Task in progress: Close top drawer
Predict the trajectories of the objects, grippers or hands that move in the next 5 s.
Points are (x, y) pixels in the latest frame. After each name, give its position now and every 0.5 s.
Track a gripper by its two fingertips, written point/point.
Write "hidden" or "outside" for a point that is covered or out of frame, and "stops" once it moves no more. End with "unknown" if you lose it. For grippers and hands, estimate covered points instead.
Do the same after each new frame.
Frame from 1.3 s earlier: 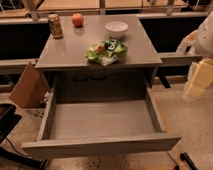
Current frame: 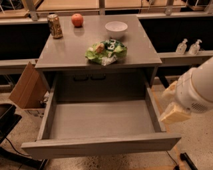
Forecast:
gray top drawer: (101, 113) (101, 113) (101, 113) (101, 113) (101, 108) (101, 104) (101, 104) (100, 101) (100, 97) (100, 92) (100, 88)
robot gripper: (162, 96)/(160, 120) (160, 134)/(158, 145) (157, 155)/(156, 161) (150, 162)/(149, 169) (144, 154)/(143, 160) (141, 145)/(139, 151) (138, 140)/(137, 145) (135, 134)/(134, 139) (132, 126)/(131, 130) (131, 119)/(131, 123) (132, 112)/(131, 116)

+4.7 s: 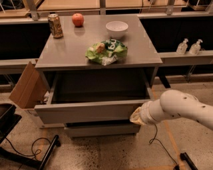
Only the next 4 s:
gray top drawer: (100, 90) (100, 87) (100, 83) (99, 80) (99, 77) stops
robot gripper: (131, 116)/(130, 121) (132, 110)/(132, 114) (134, 103)/(133, 107) (135, 98)/(134, 101) (136, 94)/(135, 97) (136, 92)/(135, 95) (137, 91)/(136, 94) (140, 97)/(139, 101) (145, 109)/(144, 114)

